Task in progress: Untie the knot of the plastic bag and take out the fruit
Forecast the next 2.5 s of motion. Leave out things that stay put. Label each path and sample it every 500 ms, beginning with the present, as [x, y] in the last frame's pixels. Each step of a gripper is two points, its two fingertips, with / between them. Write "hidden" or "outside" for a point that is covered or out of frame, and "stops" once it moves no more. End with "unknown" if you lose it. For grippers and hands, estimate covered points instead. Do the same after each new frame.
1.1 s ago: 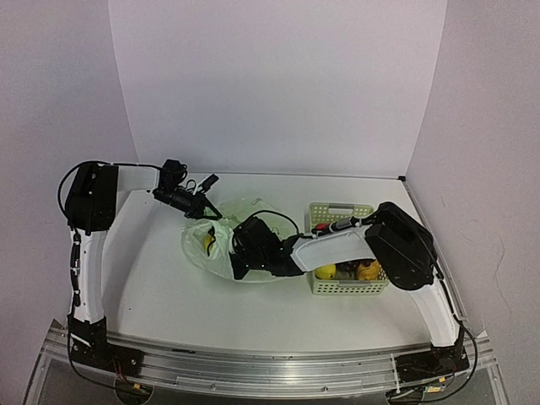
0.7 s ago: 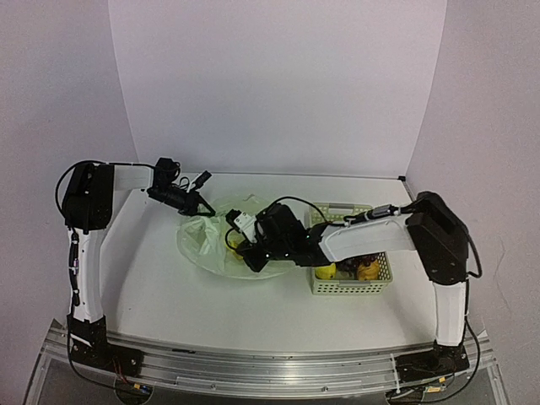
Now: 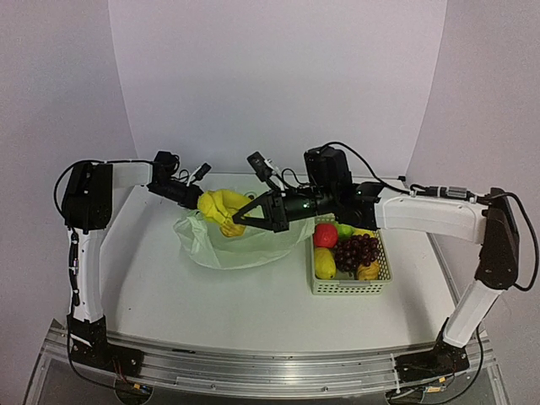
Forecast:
bunch of yellow bananas: [224, 211] [232, 196] [280, 208] [328, 219] [339, 223] [340, 224]
pale green plastic bag: [241, 235] [237, 240] [235, 240] stops
robot's left gripper: [213, 206]/[213, 206] [213, 201]/[213, 201] [213, 202]/[213, 202] [215, 204]/[215, 204] [215, 203]/[216, 205] [214, 182]/[216, 190]
robot's right gripper: [234, 220]/[235, 219] [242, 192]/[242, 192] [314, 221]/[315, 220] [330, 229]/[331, 229] [331, 237]/[338, 232] [324, 220]/[344, 208]

